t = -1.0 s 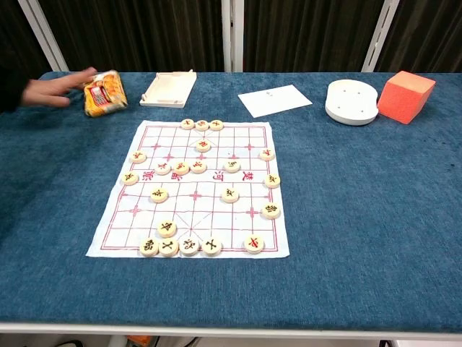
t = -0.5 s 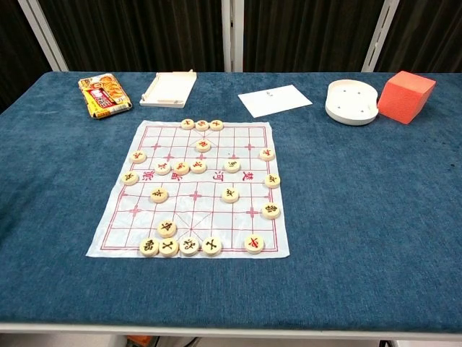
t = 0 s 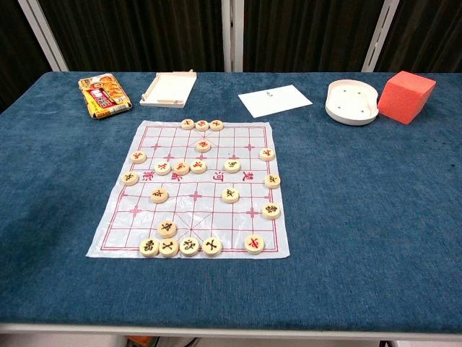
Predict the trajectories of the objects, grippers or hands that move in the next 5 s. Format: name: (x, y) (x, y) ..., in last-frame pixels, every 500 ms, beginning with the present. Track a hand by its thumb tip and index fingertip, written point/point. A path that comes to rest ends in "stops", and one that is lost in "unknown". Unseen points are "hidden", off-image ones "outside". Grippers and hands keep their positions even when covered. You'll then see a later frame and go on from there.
round wooden chess piece with black character: (167, 228) (167, 228) (167, 228) (167, 228) (167, 228) (167, 228) (165, 229) (162, 230) (162, 217) (161, 182) (180, 165)
silver and black robot hand: outside (71, 199)/(134, 145) (113, 217)/(175, 191) (142, 228)/(193, 213) (149, 230)/(193, 216) (149, 233)/(188, 220) (150, 234)/(181, 224) (153, 235)/(172, 228) (152, 224)/(172, 214) (153, 191)/(171, 178) (172, 174)/(187, 160)

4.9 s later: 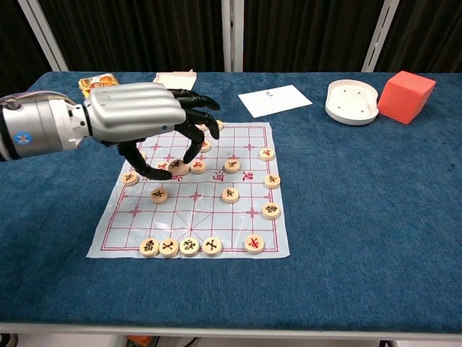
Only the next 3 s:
round wooden chess piece with black character: (178, 167) (186, 159) (184, 163) stops
silver and black robot hand: (170, 176)/(186, 161) (180, 167)/(193, 153) (178, 171)/(192, 158) (179, 169)/(195, 158) (176, 164)/(198, 151) (92, 150)/(106, 98) (9, 140)/(12, 48)

